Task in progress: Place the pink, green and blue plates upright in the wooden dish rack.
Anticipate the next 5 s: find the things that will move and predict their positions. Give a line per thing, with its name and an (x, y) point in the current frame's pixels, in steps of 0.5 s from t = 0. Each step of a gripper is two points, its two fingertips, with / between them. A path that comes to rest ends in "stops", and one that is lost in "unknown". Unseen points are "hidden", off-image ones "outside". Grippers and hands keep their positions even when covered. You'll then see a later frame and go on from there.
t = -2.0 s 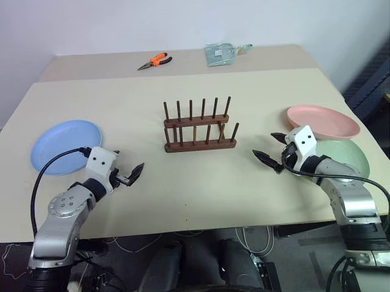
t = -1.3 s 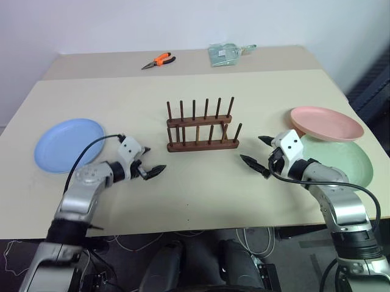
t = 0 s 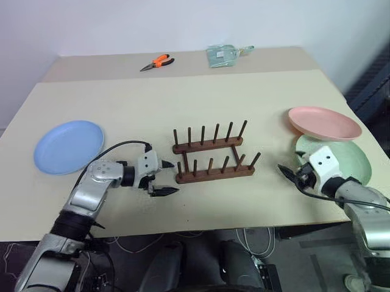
wooden dish rack: (214, 156) (219, 158) (213, 136) stops
pink plate: (325, 123) (331, 127) (324, 126) (325, 125) (310, 100) (294, 75) (270, 78) (252, 101) (250, 109) stops
green plate: (333, 161) (339, 165) (332, 163) (333, 163) (335, 163) (336, 163) (336, 161) (336, 161) (338, 161) (338, 142) (326, 64)
left gripper: (175, 166)/(179, 190) (190, 191)/(192, 196) (186, 157)/(189, 161) (186, 166)/(190, 170) (188, 164)/(192, 168) (191, 162)/(195, 166) (193, 161)/(196, 165) (193, 162)/(196, 165) (195, 164)/(198, 168) (197, 166)/(201, 170) (194, 163)/(198, 167)
right gripper: (277, 164)/(295, 152) (247, 185)/(249, 182) (242, 158)/(246, 156) (288, 146)/(303, 128) (283, 118)/(294, 107) (278, 90)/(286, 86) (262, 89)/(270, 87) (245, 112)/(269, 104) (275, 141)/(290, 132) (310, 152)/(315, 147) (302, 73)/(309, 70)

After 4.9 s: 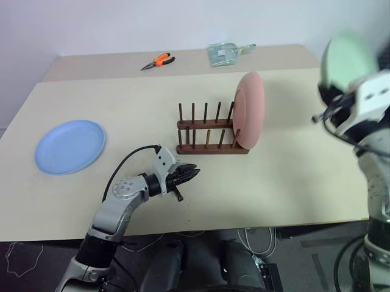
wooden dish rack: (214, 134) (214, 134) (210, 133) (208, 133) stops
pink plate: (249, 111) (249, 111) (245, 110) (244, 109) (244, 109) (246, 110) (246, 110) (244, 110) (243, 109) (242, 109) (239, 109)
green plate: (349, 68) (233, 46) (219, 83) (213, 112) (213, 111) (216, 110) (216, 110) (213, 110) (212, 110) stops
blue plate: (70, 147) (70, 147) (66, 149) (64, 150) (64, 150) (66, 148) (79, 128) (134, 75) (148, 57) (152, 47) (161, 49)
left gripper: (197, 165)/(200, 169) (182, 156)/(186, 159) (182, 157)/(186, 160) (170, 152)/(178, 155) (116, 125)/(143, 130) (50, 156)/(54, 159) (49, 144)/(52, 147) (93, 75)/(91, 79) (96, 85)/(102, 87) (88, 115)/(105, 115) (97, 142)/(122, 143)
right gripper: (319, 84)/(325, 80) (237, 30)/(243, 30) (218, 64)/(223, 64) (201, 79)/(215, 75) (179, 106)/(196, 63) (163, 135)/(171, 94) (170, 135)/(179, 97) (151, 130)/(151, 103) (148, 108)/(150, 90) (149, 81)/(155, 71) (157, 60)/(165, 59)

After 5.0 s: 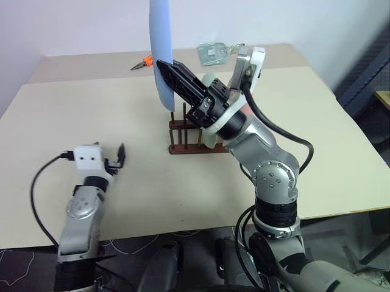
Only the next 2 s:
blue plate: (161, 49) (171, 74) (177, 108) (177, 111) (180, 111)
left gripper: (97, 142)/(122, 143) (117, 145)/(140, 149) (129, 147)/(151, 153) (132, 148)/(155, 154) (126, 149)/(149, 155)
right gripper: (157, 60)/(165, 59) (165, 75)/(172, 75) (165, 85)/(174, 86) (162, 64)/(188, 46) (279, 117)/(303, 102)

